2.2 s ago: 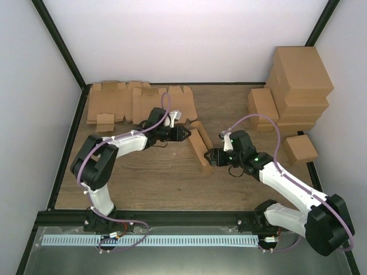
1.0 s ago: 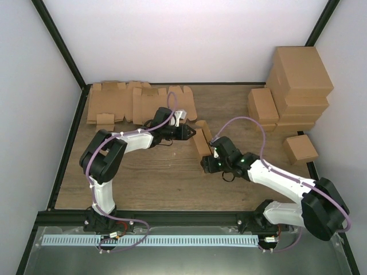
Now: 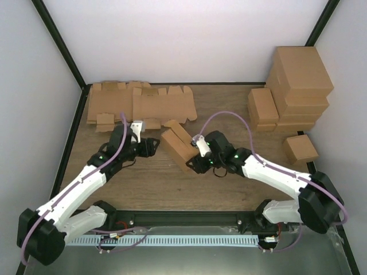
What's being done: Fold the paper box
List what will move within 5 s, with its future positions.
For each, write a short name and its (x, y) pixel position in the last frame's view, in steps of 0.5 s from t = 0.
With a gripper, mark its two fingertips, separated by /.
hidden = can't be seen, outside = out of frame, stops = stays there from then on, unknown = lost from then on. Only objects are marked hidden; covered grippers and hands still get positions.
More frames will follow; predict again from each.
brown cardboard box: (179, 146) (163, 151) (166, 159) (167, 160) (167, 160) (167, 160) (168, 160) (170, 159) (173, 150) (171, 145) (172, 145)
robot's left gripper: (148, 140)/(159, 141) (132, 141)/(145, 140) (139, 149)/(152, 149) (137, 146)/(149, 147) (138, 147)/(148, 148) (140, 149)/(149, 149) (140, 148)/(149, 149) (148, 147)/(148, 148) (151, 150)/(151, 150) stops
robot's right gripper: (187, 164)/(194, 158) (177, 166)/(181, 157) (185, 174)/(188, 160) (183, 169)/(189, 148) (181, 154)/(196, 138) (181, 154)/(197, 142) (191, 155)/(201, 152) (189, 154)/(189, 154) (177, 159)/(177, 159) (186, 148)/(188, 147) (189, 133)/(199, 132)

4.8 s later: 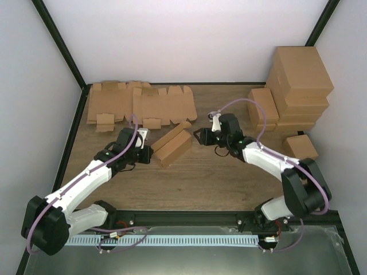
brown cardboard box: (171, 145) (172, 145) (174, 149) (178, 151) (182, 152) (185, 154) (184, 154) (184, 153) (185, 152) stops
robot's left gripper: (151, 151)/(153, 151) (150, 150)/(155, 151) (152, 149)/(158, 150) (160, 147)/(165, 149) (165, 146)/(172, 149) (156, 146)/(165, 148) (158, 151)/(165, 152) (159, 156)/(163, 156) (164, 157)/(165, 157) (162, 159)/(174, 158) (156, 163)/(173, 163)
robot's right gripper: (194, 133)/(203, 133) (184, 136)/(193, 135) (186, 145)/(194, 142) (193, 150)/(201, 147) (202, 160)/(211, 158) (192, 156)/(195, 155) (188, 151)/(189, 151) (187, 152)/(187, 152) (186, 152)/(186, 152) (186, 152)/(186, 152) (194, 146)/(194, 146)

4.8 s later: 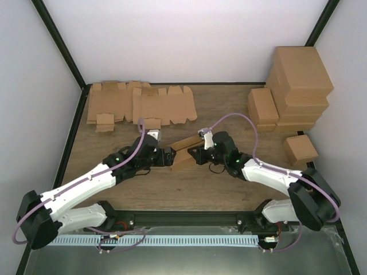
brown cardboard box: (187, 152) (187, 152) (187, 152) (187, 151) (186, 147) (186, 145) stops
robot's left gripper: (158, 153)/(176, 153) (163, 178)/(167, 178) (170, 175)/(171, 175) (173, 171)/(174, 171) (170, 161)/(170, 161) (168, 157)/(169, 157) (170, 151)/(171, 151) (161, 149)/(163, 149) (154, 132)/(163, 133) (158, 128)/(166, 130) (161, 129)/(166, 130)
robot's right gripper: (188, 150)/(189, 150) (215, 131)/(216, 131) (216, 149)/(217, 149) (212, 150)/(212, 150) (209, 151)/(209, 151) (211, 148)/(211, 148) (206, 146)/(207, 146) (187, 143)/(187, 143) (186, 144)/(186, 144) stops

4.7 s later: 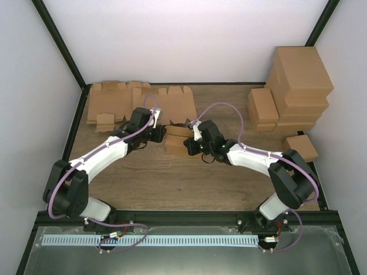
robot's left gripper: (159, 129)/(166, 130) (163, 129)/(165, 130) (164, 130)/(164, 130) (164, 130)/(165, 130) (164, 130)/(165, 130) (164, 130)/(164, 130) (165, 132)/(165, 132) (164, 136)/(165, 136) (165, 137)/(166, 137) stops
robot's right gripper: (184, 143)/(184, 143) (182, 144)/(182, 144) (177, 146)/(179, 144) (175, 148)/(181, 141) (174, 146)/(178, 139) (173, 144)/(177, 138) (173, 143)/(177, 138) (172, 145)/(177, 138) (179, 139)/(186, 132) (205, 144)/(214, 141) (210, 144)/(215, 143)

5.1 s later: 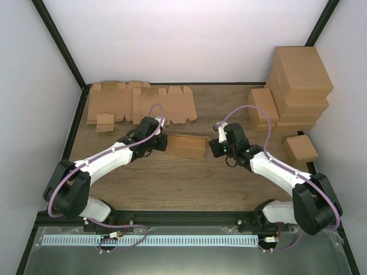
robot's right gripper: (210, 143)/(213, 142) (206, 145)/(209, 144) (207, 144)/(208, 144) (207, 146)/(208, 146) (206, 143)/(206, 143) (207, 145)/(207, 145) (206, 147)/(207, 147) (206, 148)/(207, 148) (205, 148)/(208, 148) (206, 149)/(207, 149) (207, 152)/(208, 152)

